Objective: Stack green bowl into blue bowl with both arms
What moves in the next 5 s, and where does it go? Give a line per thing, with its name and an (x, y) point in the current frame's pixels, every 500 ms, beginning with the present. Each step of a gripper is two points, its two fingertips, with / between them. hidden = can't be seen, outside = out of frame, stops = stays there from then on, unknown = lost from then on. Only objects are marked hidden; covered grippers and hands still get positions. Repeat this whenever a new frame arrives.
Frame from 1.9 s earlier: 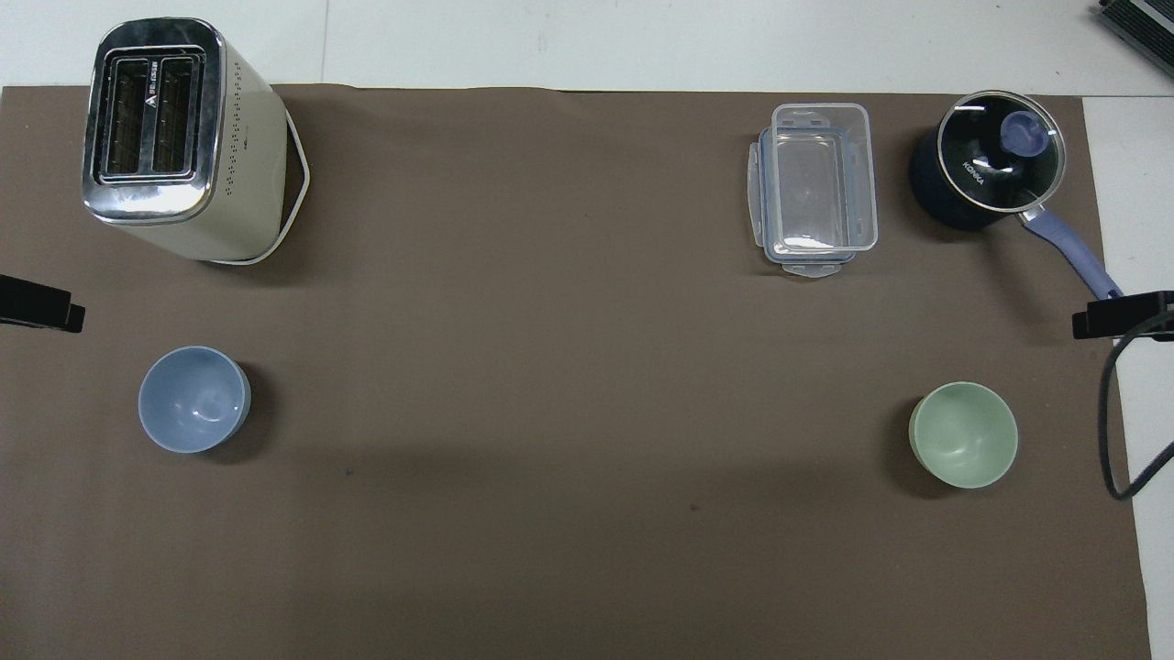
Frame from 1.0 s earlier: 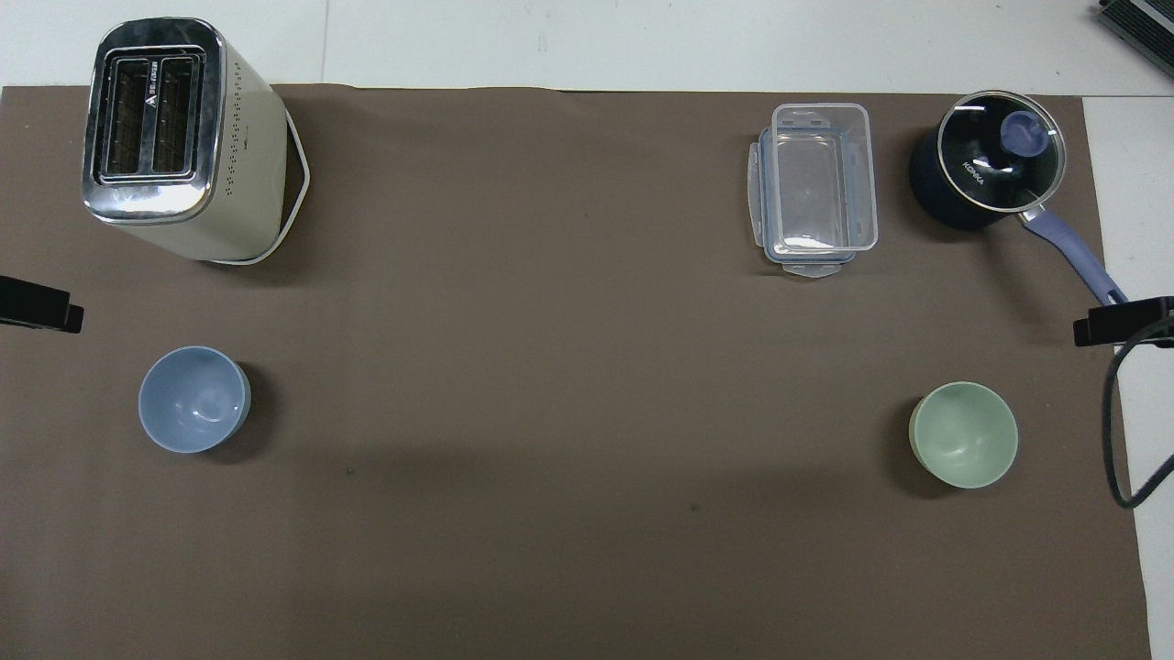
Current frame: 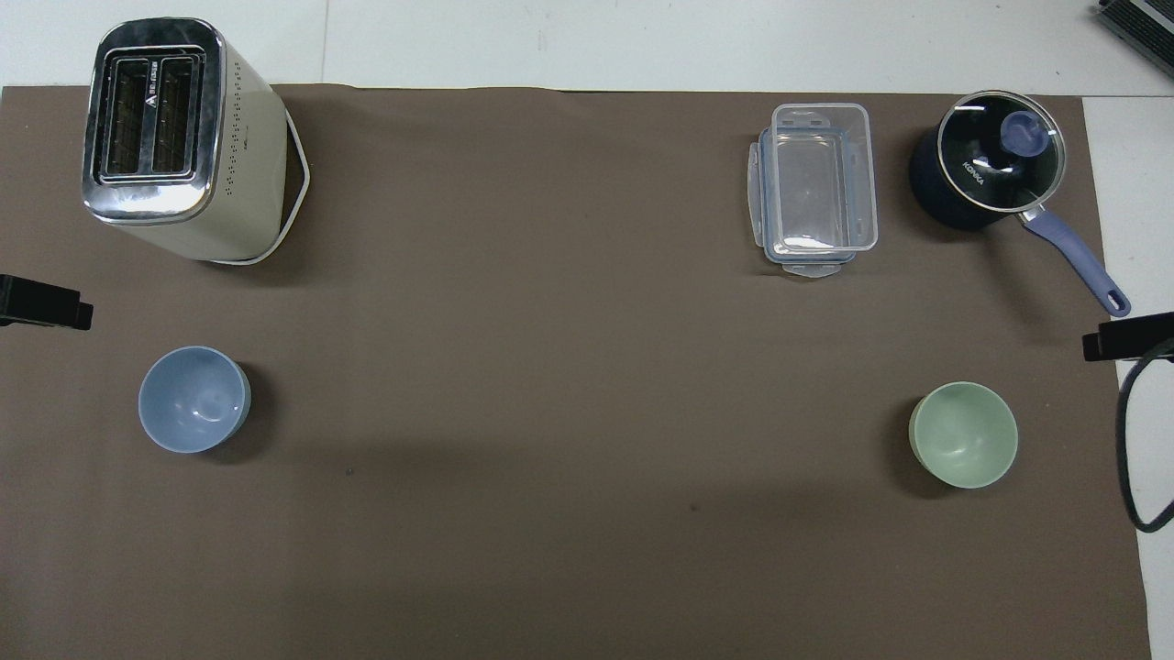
blue bowl: (194, 400) (194, 400) (194, 400) (194, 400) (194, 400) (194, 400) (201, 412) (285, 398) (477, 393) (581, 425) (581, 428)
robot's left gripper: (77, 315)/outside (89, 324)/outside (123, 333)/(40, 329) (133, 373)/(69, 366) (170, 384)/(117, 382) (170, 398)/(157, 397) (166, 406)/(163, 406) (246, 392)/(243, 392) (434, 390)/(430, 390) (537, 421)/(533, 421) (548, 418)/(521, 418)
robot's right gripper: outside/(1094, 346) outside/(1094, 346) outside/(1094, 346) outside/(1094, 346) outside/(1094, 346) outside/(1094, 346) outside/(1094, 346) outside/(1094, 346) outside/(1094, 346) outside/(1095, 346) (1168, 347)/(1068, 347)

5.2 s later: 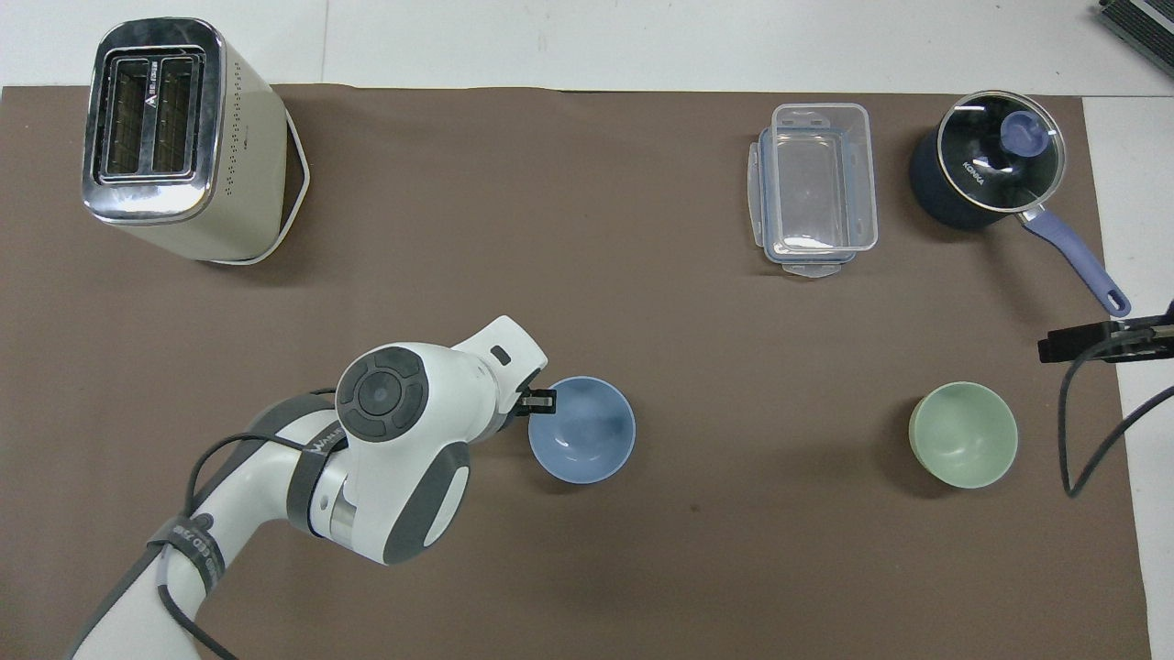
green bowl: (963, 434) (963, 434) (963, 434) (963, 434) (966, 435) (972, 423) (906, 397) (759, 387) (619, 422) (583, 432) (581, 437)
robot's left gripper: (537, 398)/(496, 397) (390, 323)/(316, 318) (205, 295)/(117, 285) (156, 279)/(57, 267) (146, 286)/(47, 276) (133, 292)/(34, 284) stops
robot's right gripper: (1136, 345)/(1046, 350) (1074, 361)/(999, 372) (1050, 379)/(985, 395) (1037, 401)/(979, 423) (1012, 415)/(998, 421) (1026, 403)/(1024, 404) (981, 362)/(978, 363) (808, 372)/(804, 373) (683, 413)/(679, 413) (637, 426)/(633, 426) (637, 429)/(633, 429)

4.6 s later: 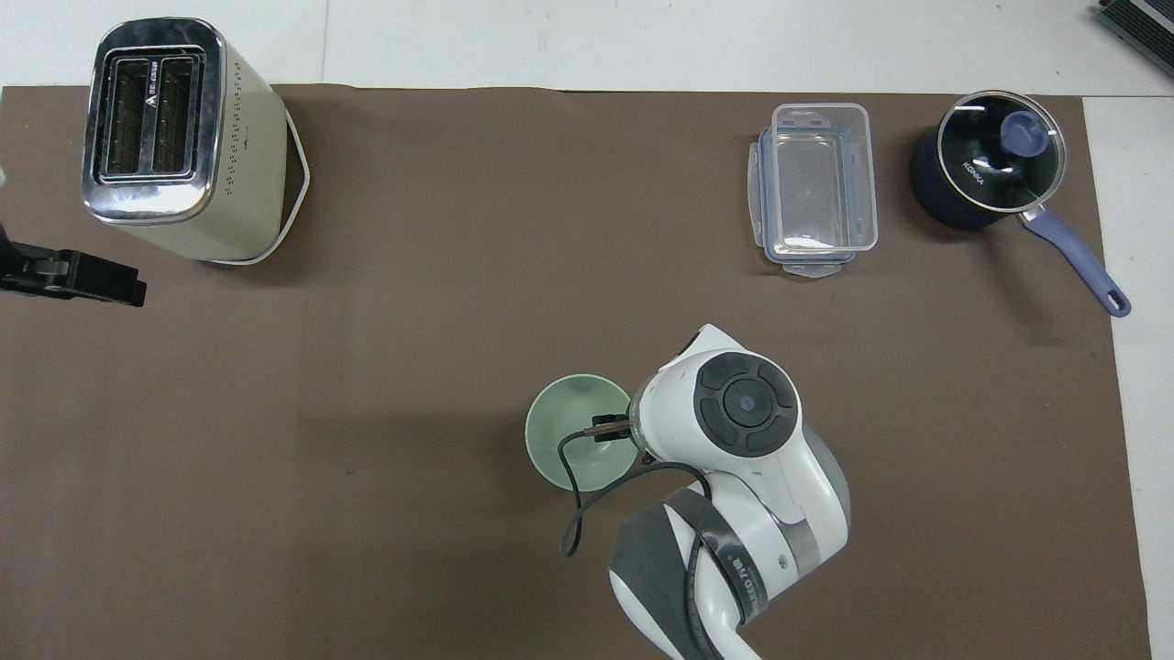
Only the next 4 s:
robot's right gripper: (637, 425)/(633, 425) (633, 430)/(630, 430) (631, 430)/(628, 431) (635, 423)/(622, 425) (684, 381)/(619, 386) (845, 328)/(761, 325) (979, 319)/(882, 310) (1167, 338)/(1056, 330) outside/(1080, 345)

